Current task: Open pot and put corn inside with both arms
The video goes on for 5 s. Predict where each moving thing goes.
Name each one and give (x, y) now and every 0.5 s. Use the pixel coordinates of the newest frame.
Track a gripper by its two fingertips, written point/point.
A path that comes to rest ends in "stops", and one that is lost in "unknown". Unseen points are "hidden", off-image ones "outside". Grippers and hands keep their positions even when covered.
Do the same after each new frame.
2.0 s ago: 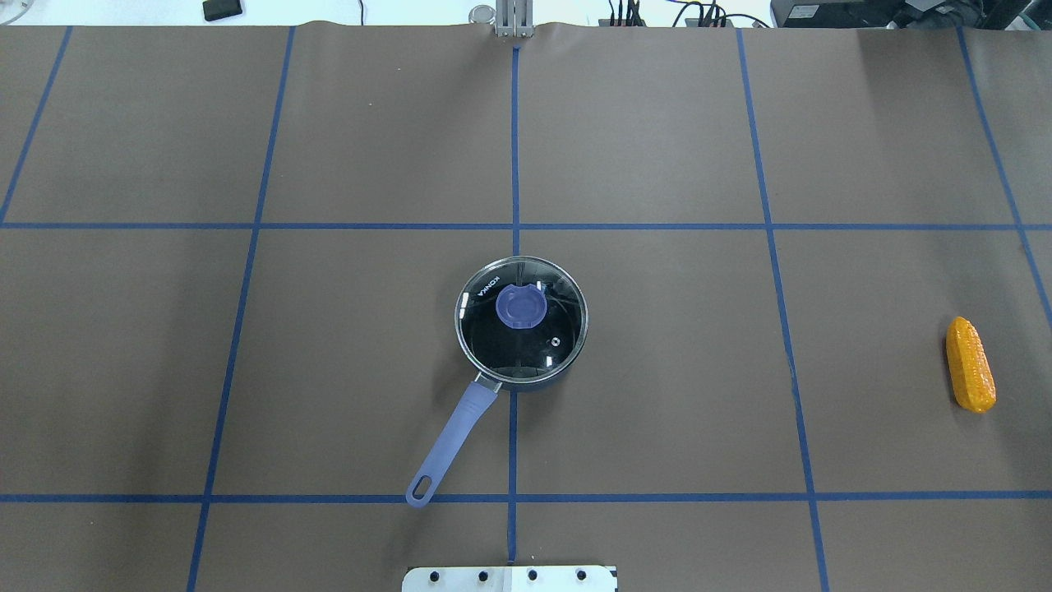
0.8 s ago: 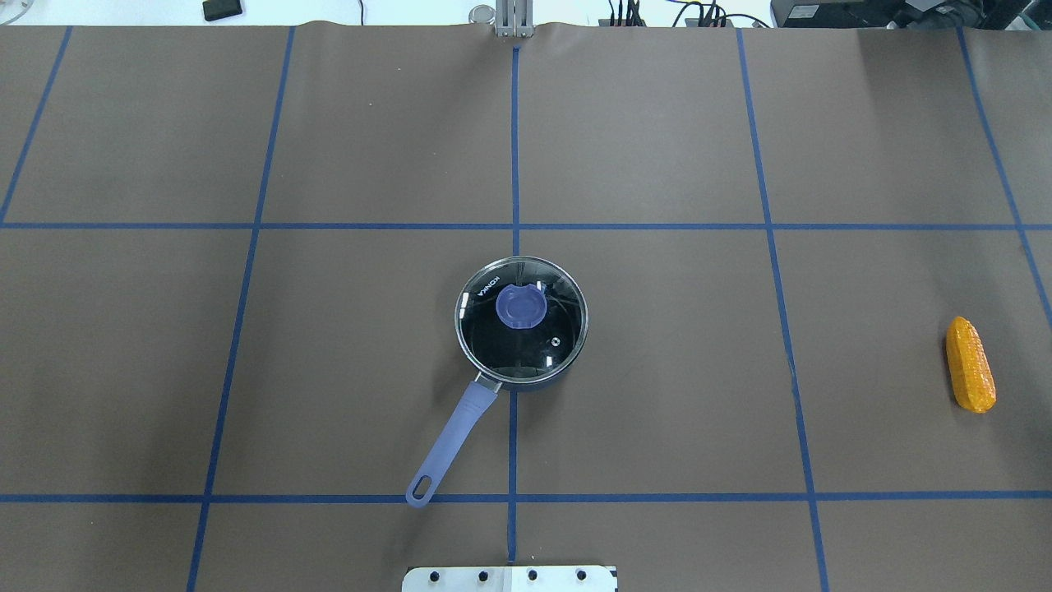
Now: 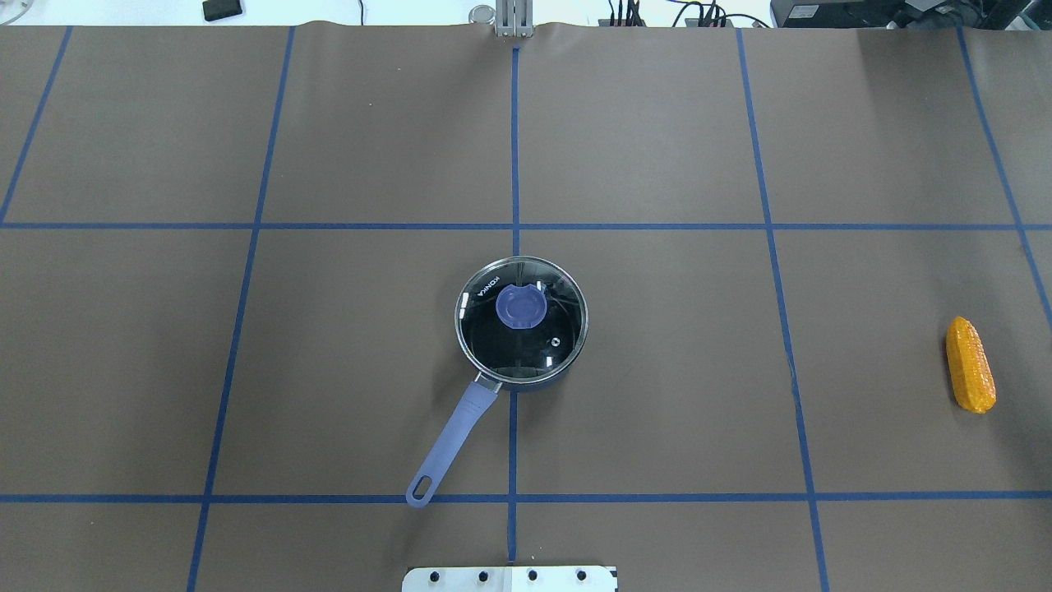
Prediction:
glass lid with blue knob: (521, 319) (521, 319) (521, 319) (521, 319) (521, 319) (521, 319) (520, 315) (517, 307) (403, 289) (209, 282) (94, 293)
robot's left gripper: outside (3, 115)/(62, 129) (198, 149)/(260, 146) (351, 216)/(418, 215) (450, 280)/(521, 282) (492, 300)/(561, 301) (493, 302)/(557, 303) (501, 296)/(551, 297) (392, 266)/(444, 275) (171, 241)/(219, 263) (27, 280)/(67, 307)
robot's right gripper: outside outside (999, 173)/outside (986, 183)/outside (986, 186)/outside (986, 188)/outside (984, 189)/(1050, 187) (983, 188)/(1049, 186) (978, 191)/(1045, 189) stops

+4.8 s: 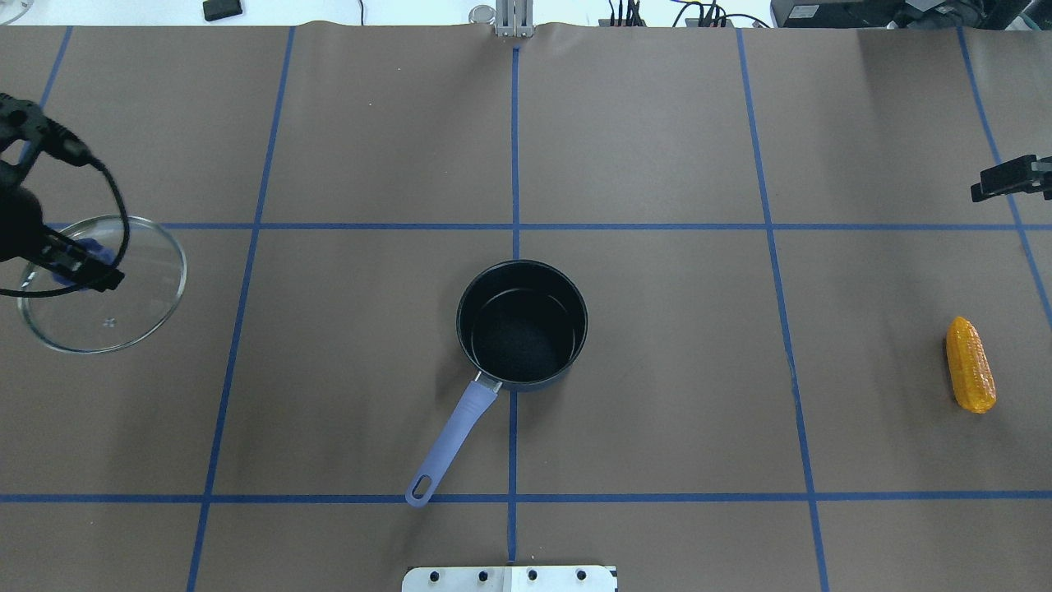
glass lid with blue knob: (102, 285) (85, 302) (69, 319) (53, 335) stops
robot's left gripper: (75, 253)/(120, 280) (23, 291)/(59, 316) (19, 310)/(52, 333) (23, 312)/(54, 335) (22, 301)/(66, 333) outside outside outside stops
robot's right gripper: (976, 195)/(1042, 192) (976, 196)/(1042, 193) (977, 197)/(1043, 193) (976, 197)/(1042, 193) (976, 197)/(1041, 194) (975, 198)/(1041, 195) (979, 208)/(1045, 205) (981, 269)/(1045, 267) (958, 332)/(1022, 332) (942, 364)/(1002, 363) (935, 361)/(962, 360)

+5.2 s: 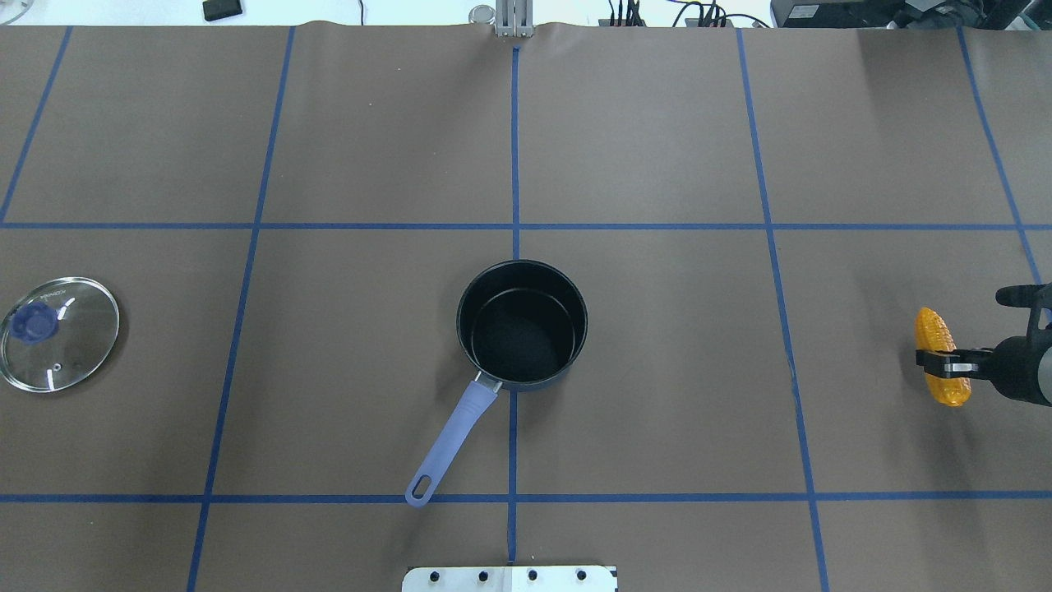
yellow corn cob: (942, 357) (848, 302) (697, 266) (565, 288) (533, 329) stops
robot's right gripper: (920, 356)/(946, 355) (832, 306)/(857, 307) (683, 259)/(711, 264) (552, 283)/(581, 289) (526, 318)/(559, 323) (529, 270)/(594, 281) (660, 153)/(728, 154) (886, 108)/(953, 93) outside outside outside

